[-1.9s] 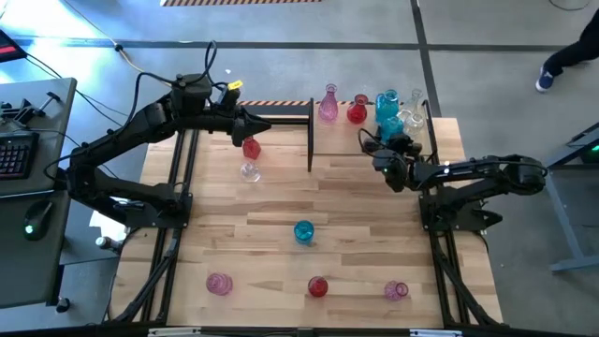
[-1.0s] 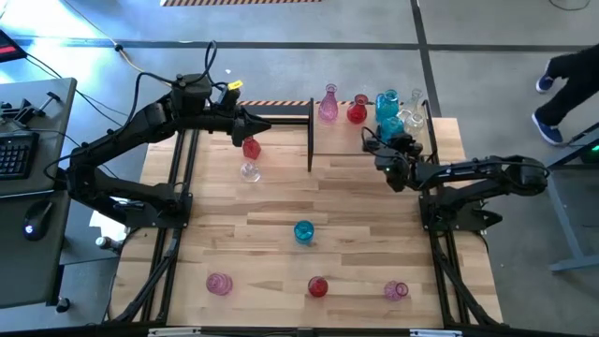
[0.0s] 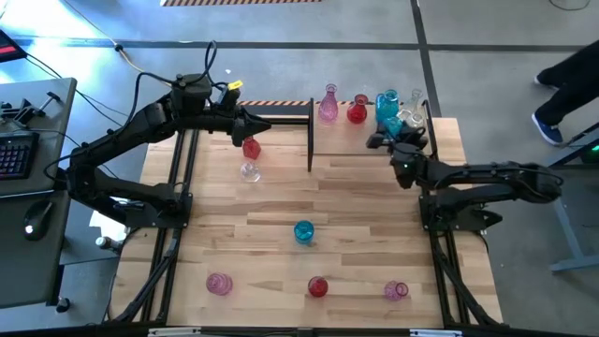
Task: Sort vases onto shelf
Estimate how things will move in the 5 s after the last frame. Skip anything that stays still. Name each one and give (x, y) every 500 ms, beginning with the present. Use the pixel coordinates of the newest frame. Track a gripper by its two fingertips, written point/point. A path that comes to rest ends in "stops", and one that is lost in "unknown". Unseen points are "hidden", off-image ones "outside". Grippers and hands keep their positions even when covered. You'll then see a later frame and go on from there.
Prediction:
robot's left gripper: (270, 123)/(271, 126) (270, 123)/(271, 126) (270, 123)/(271, 126) (270, 123)/(271, 126) (270, 122)/(272, 124) (285, 126)/(287, 127) (279, 122)/(284, 123) (253, 118)/(258, 119) (247, 127)/(252, 128) (243, 135)/(248, 136) (241, 136)/(246, 138)
robot's right gripper: (380, 119)/(401, 121) (384, 113)/(407, 114) (391, 108)/(412, 105) (383, 118)/(397, 105) (380, 126)/(389, 110) (371, 121)/(382, 102) (359, 126)/(371, 107) (354, 129)/(367, 110) stops

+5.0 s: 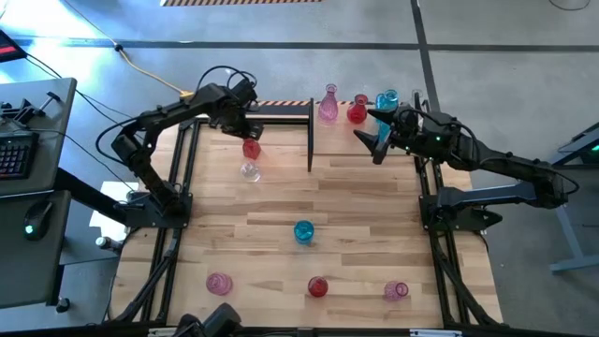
red square glass vase: (251, 147) (249, 149) (250, 149) (250, 149) (254, 142) (266, 135) (278, 143) (289, 155) (296, 171) (296, 193) (297, 211)
robot's left gripper: (241, 136)/(246, 138) (241, 138)/(245, 140) (243, 139)/(243, 139) (244, 140)/(244, 140) (249, 134)/(249, 134) (260, 125)/(260, 125) (269, 128)/(269, 128) (283, 140)/(283, 140) (287, 163)/(287, 163) (287, 186)/(287, 186) (287, 201)/(287, 201)
robot's right gripper: (354, 130)/(367, 111) (354, 129)/(367, 111) (354, 129)/(367, 111) (354, 130)/(367, 111) (354, 130)/(367, 111) (354, 130)/(367, 113) (352, 143)/(359, 123) (350, 152)/(354, 130) (332, 172)/(332, 150) (313, 198)/(312, 175) (304, 216)/(301, 193)

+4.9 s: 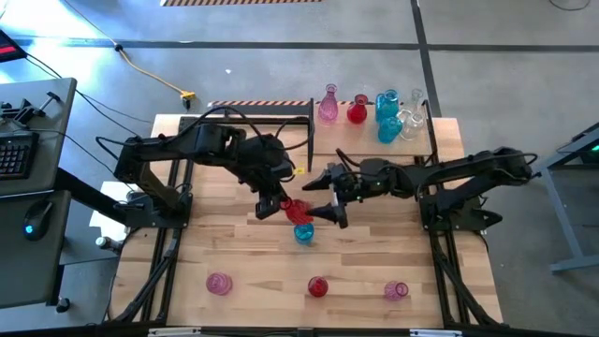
red square glass vase: (297, 211) (301, 211) (304, 211) (308, 211) (309, 214) (310, 216) (321, 200) (333, 184) (347, 167) (372, 146) (387, 130)
robot's left gripper: (287, 199)/(287, 199) (288, 202)/(288, 202) (298, 201)/(298, 201) (299, 202)/(299, 202) (299, 201)/(299, 202) (304, 195)/(304, 196) (302, 185)/(302, 187) (296, 166)/(296, 168) (296, 159)/(296, 160) (296, 152)/(296, 153) (296, 137)/(297, 138)
robot's right gripper: (305, 212)/(303, 190) (303, 225)/(298, 202) (302, 223)/(299, 200) (303, 224)/(300, 202) (303, 221)/(301, 208) (303, 221)/(302, 210) (304, 221)/(304, 210) (313, 202)/(313, 191) (342, 170)/(343, 158) (371, 144)/(376, 133) (380, 128)/(389, 119)

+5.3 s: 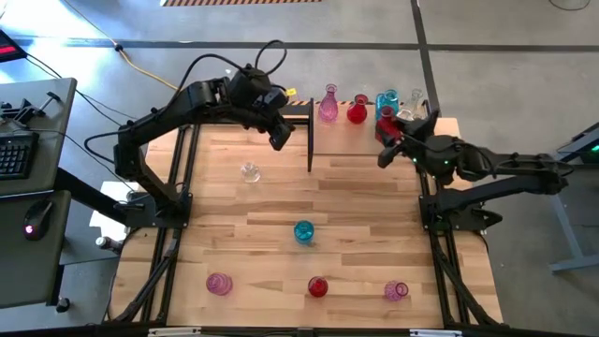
red square glass vase: (387, 126) (379, 129) (371, 132) (363, 134) (360, 137) (362, 132) (360, 126) stops
robot's left gripper: (294, 127)/(295, 128) (288, 114)/(289, 115) (281, 99)/(281, 101) (273, 89)/(274, 90) (269, 84)/(270, 85) stops
robot's right gripper: (378, 125)/(388, 117) (376, 122)/(388, 117) (364, 126)/(376, 124) (356, 130)/(368, 129) (353, 131)/(365, 131) (354, 127)/(366, 128) (355, 121)/(367, 122) stops

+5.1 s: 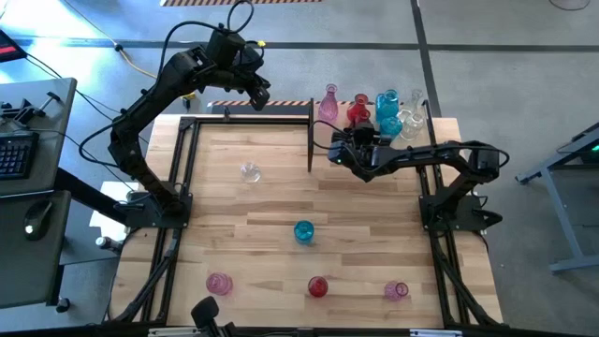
robot's right gripper: (353, 121)/(366, 122) (351, 121)/(368, 123) (351, 120)/(370, 122) (355, 119)/(374, 120) (363, 115)/(383, 115) (368, 112)/(389, 108) (361, 125)/(376, 116) (358, 162)/(366, 156) (368, 202)/(378, 199) (385, 229)/(398, 227) (395, 255)/(411, 251)

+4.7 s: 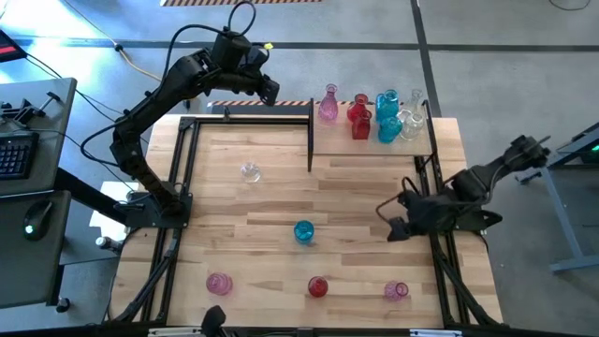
pink textured glass vase: (396, 290) (396, 290) (396, 290) (396, 290) (396, 290) (396, 290) (396, 290) (396, 290) (396, 290) (397, 284) (387, 269)
robot's right gripper: (388, 240)/(402, 236) (399, 263)/(416, 259) (404, 275)/(422, 270) (400, 286)/(418, 281) (402, 292)/(420, 286) (397, 290)/(411, 288) (400, 289)/(408, 288) (404, 289)/(405, 289) (403, 289)/(403, 289) (403, 279)/(403, 279) (390, 260)/(390, 260)

